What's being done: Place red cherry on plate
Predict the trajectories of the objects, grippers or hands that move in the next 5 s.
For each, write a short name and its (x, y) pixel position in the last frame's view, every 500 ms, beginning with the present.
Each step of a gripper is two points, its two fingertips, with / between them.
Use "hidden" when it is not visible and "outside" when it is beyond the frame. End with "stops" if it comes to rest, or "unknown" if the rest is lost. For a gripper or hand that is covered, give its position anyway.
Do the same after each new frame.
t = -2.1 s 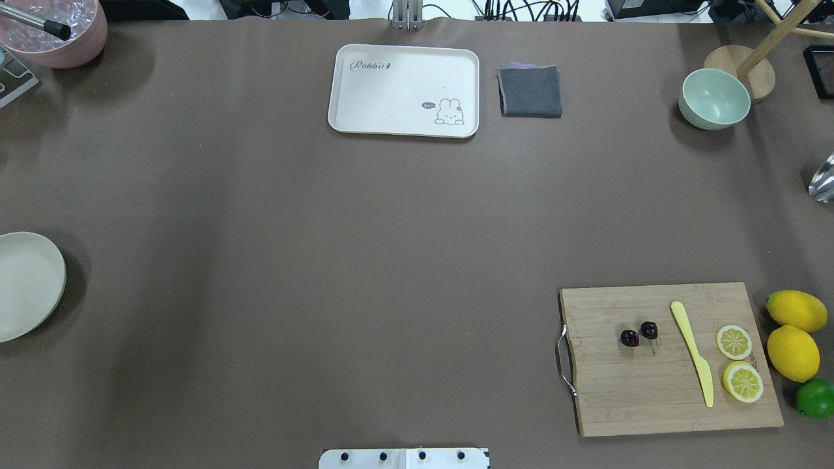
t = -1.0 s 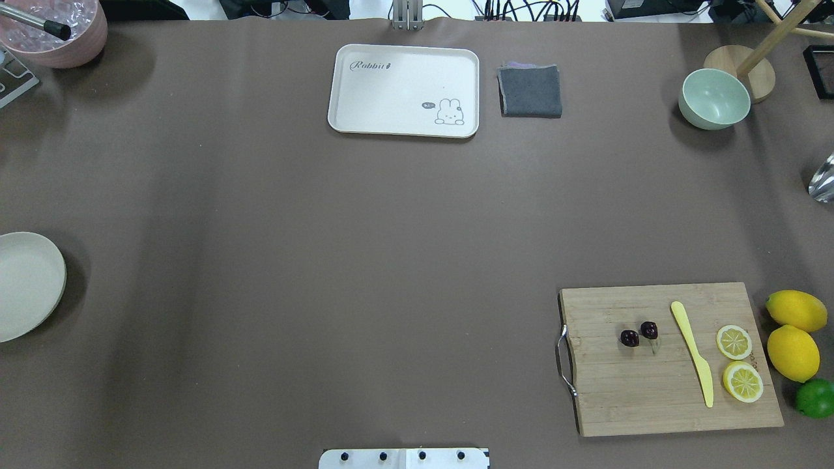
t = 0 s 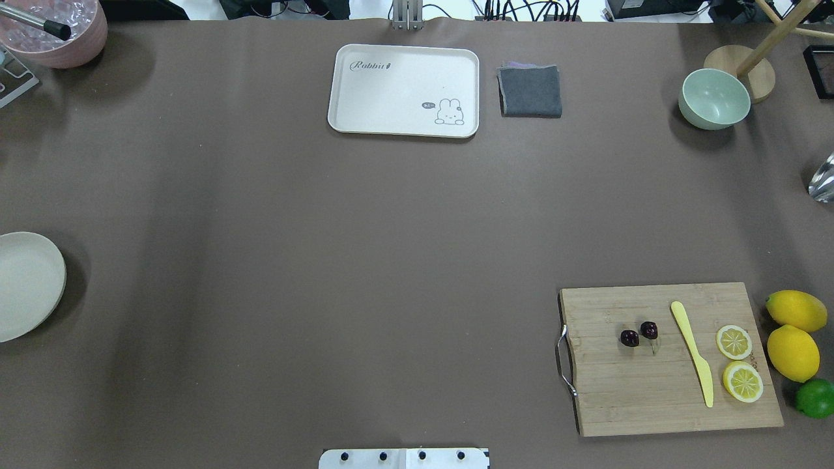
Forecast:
round cream plate: (7, 287) (7, 287) (7, 287) (7, 287) (7, 287) (7, 287) (7, 287) (7, 287) (7, 287) (17, 287) (26, 288)
robot's left gripper: outside outside outside outside outside outside outside/(3, 232) outside outside outside outside

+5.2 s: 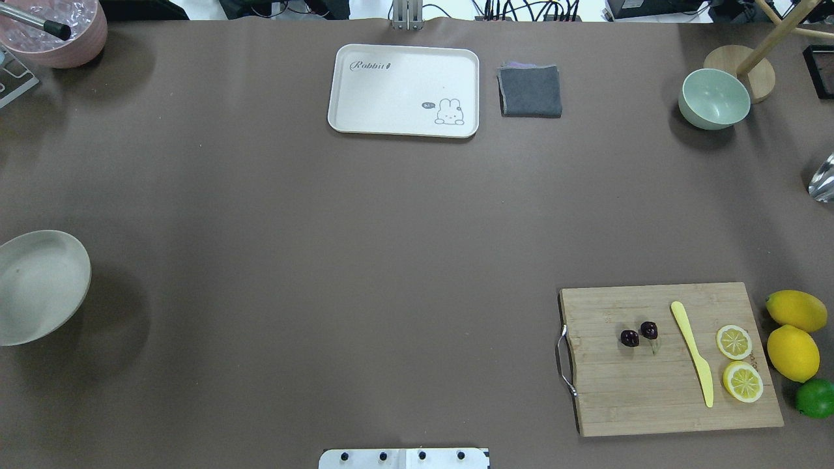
round cream plate: (31, 288) (121, 186) (270, 166) (379, 218) (417, 264) (417, 279) stops
robot's left gripper: outside (70, 180)/(72, 179) (222, 164)/(223, 163) (334, 218)/(336, 217) (368, 275)/(370, 275) (363, 282)/(365, 282) (352, 273)/(372, 269) (316, 244)/(363, 236) (303, 226)/(351, 221) (297, 221)/(344, 216) (292, 227)/(338, 222)
robot's right gripper: outside outside outside outside outside outside (833, 142)/outside (767, 177)/(818, 176) (705, 227)/(756, 233) (662, 263)/(713, 277) (626, 298)/(675, 316)

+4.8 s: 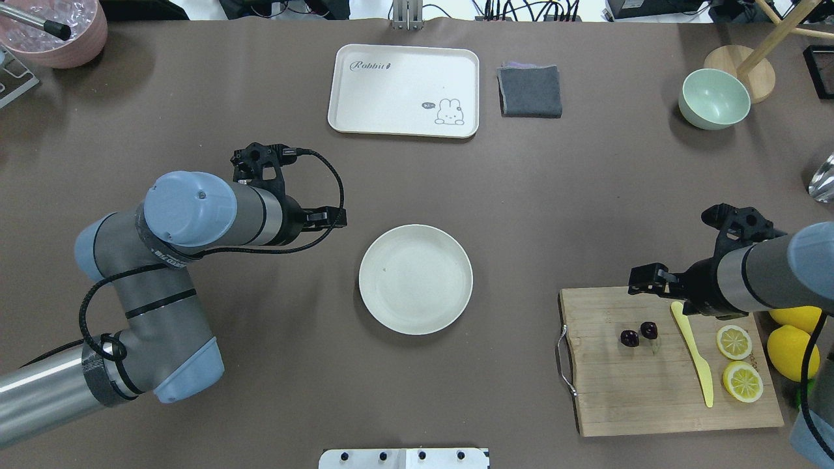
pair of dark red cherries: (640, 335) (640, 335) (639, 335) (638, 336) (637, 336) (627, 322) (542, 299) (462, 274) (421, 270) stops
robot's left gripper: (292, 225)/(339, 220) (291, 228)/(338, 223) (291, 228)/(338, 224) (291, 229)/(337, 224) (293, 232)/(340, 228) (296, 233)/(342, 229) (289, 235)/(336, 230) (277, 236)/(324, 231) (271, 238)/(317, 234) (269, 237)/(315, 232) (266, 229)/(312, 226)
robot's right gripper: (633, 287)/(683, 305) (625, 305)/(674, 323) (625, 315)/(668, 329) (623, 326)/(660, 338) (634, 327)/(649, 332) (630, 314)/(645, 320) (550, 291)/(565, 296) (450, 266)/(465, 271) (421, 263)/(436, 267) (412, 273)/(427, 277) (402, 256)/(449, 269)

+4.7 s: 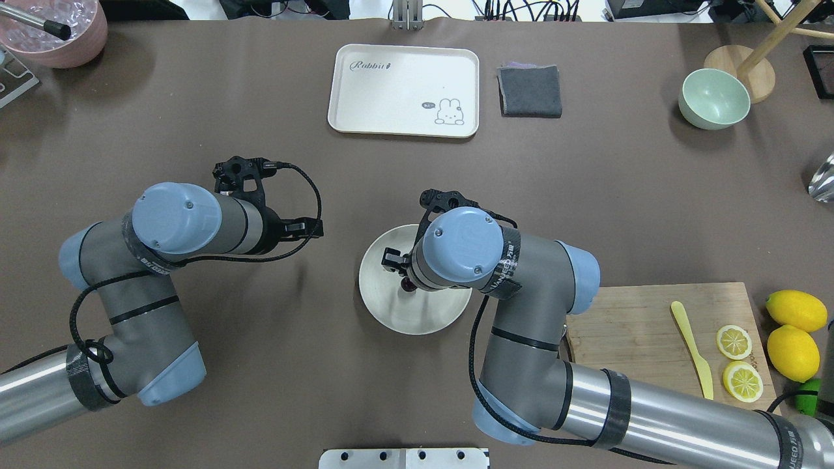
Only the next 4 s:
robot's left gripper: (269, 235)/(315, 231) (260, 220)/(306, 219) (182, 159)/(231, 167) (32, 85)/(86, 101) outside outside outside outside outside
robot's right gripper: (405, 270)/(431, 277) (416, 242)/(467, 256) (529, 202)/(584, 207) (695, 172)/(749, 166) outside outside outside outside outside

